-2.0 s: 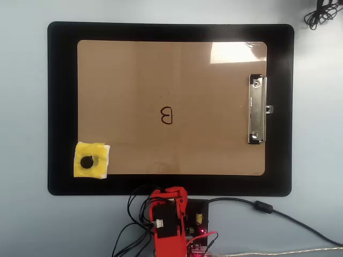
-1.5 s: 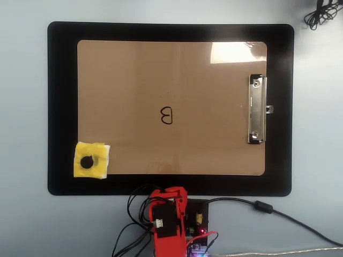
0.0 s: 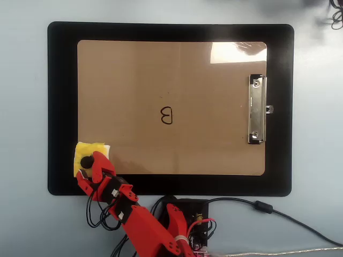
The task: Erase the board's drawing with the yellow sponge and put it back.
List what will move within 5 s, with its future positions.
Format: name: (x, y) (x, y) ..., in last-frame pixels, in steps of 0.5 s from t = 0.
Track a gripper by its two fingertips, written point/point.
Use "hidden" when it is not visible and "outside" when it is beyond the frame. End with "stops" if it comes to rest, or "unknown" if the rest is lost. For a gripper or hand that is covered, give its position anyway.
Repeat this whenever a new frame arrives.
yellow sponge with black knob: (92, 160) (92, 160) (99, 156) (133, 148) (167, 140) (166, 132) (165, 119) (165, 108) (169, 116) (174, 123) (169, 128)
red robot gripper: (80, 171)/(95, 153) (80, 167)/(91, 151) (89, 162)/(101, 149) (122, 148)/(139, 141) (157, 135)/(175, 134) (157, 128)/(174, 127) (156, 116)/(172, 115) (156, 104)/(172, 103) (160, 111)/(177, 110) (165, 118)/(181, 118) (160, 124)/(176, 124)

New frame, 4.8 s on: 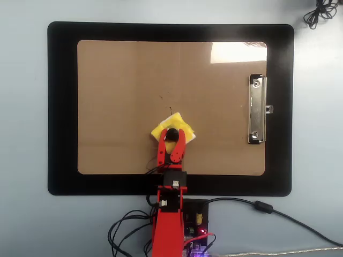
yellow sponge with black knob: (173, 134) (162, 119) (167, 132) (170, 132) (172, 131) (174, 135) (173, 131) (166, 92) (162, 89) (133, 106) (88, 135)
red robot gripper: (165, 130)/(181, 130) (153, 116)/(169, 115) (159, 128)/(175, 127) (161, 127)/(177, 127) (164, 127)/(180, 127) (165, 131)/(181, 131) (165, 128)/(181, 128) (158, 88)/(174, 87) (153, 86)/(169, 84) (123, 105)/(138, 99) (76, 138)/(89, 126)

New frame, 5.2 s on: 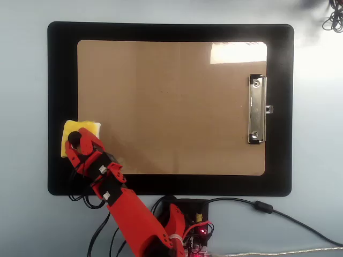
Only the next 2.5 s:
yellow sponge with black knob: (81, 139) (93, 152) stops
red robot gripper: (68, 142)/(81, 129) (80, 156)/(93, 141) (86, 158)/(104, 143) (127, 163)/(152, 156) (154, 187)/(171, 184) (163, 193)/(174, 192)

